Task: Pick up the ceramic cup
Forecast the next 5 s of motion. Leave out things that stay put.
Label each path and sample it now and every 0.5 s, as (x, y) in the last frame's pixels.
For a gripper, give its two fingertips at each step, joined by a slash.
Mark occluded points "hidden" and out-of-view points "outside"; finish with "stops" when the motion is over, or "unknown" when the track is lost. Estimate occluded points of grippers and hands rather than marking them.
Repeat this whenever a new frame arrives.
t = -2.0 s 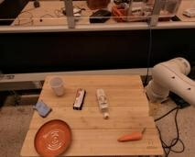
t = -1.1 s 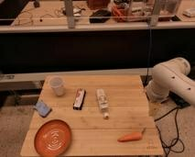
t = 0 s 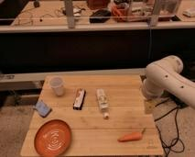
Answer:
robot's right gripper: (147, 114)/(141, 92) (142, 111)/(135, 90) (134, 108)/(126, 87) (129, 107)/(120, 86) (123, 104)/(113, 85) (115, 101)/(105, 83) (110, 99)/(98, 81) (105, 98)/(92, 80) (98, 96)/(84, 80) (93, 94)/(78, 80) (89, 94)/(74, 80)

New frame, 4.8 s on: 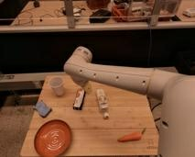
robot's right gripper: (90, 94)/(75, 80) (87, 93)/(71, 80) (86, 93)/(69, 80) (84, 92)/(67, 80) (82, 91)/(65, 81) (81, 91)/(63, 81) (80, 90)/(62, 81) (78, 91)/(61, 82) (78, 92)/(60, 83) (77, 93)/(60, 84) (77, 93)/(60, 85)

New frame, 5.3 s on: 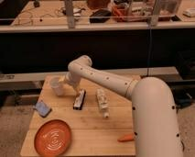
robot's right gripper: (77, 93)/(60, 85) (77, 94)/(60, 86) (77, 94)/(61, 87) (77, 95)/(61, 87) (78, 95)/(61, 88) (78, 96)/(62, 88) (77, 95)/(60, 88) (74, 94)/(57, 88) (74, 93)/(56, 88) (74, 93)/(56, 87) (71, 92)/(55, 87)

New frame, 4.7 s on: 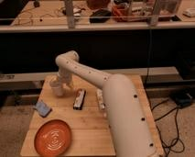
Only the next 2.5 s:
translucent white cup: (57, 87) (57, 86) (58, 86) (58, 86) (59, 83) (61, 80)
robot's right gripper: (72, 92)/(55, 87) (71, 91)/(59, 88) (66, 90)/(64, 89) (67, 87)/(65, 87) (68, 86)/(67, 86) (69, 84)/(68, 83)

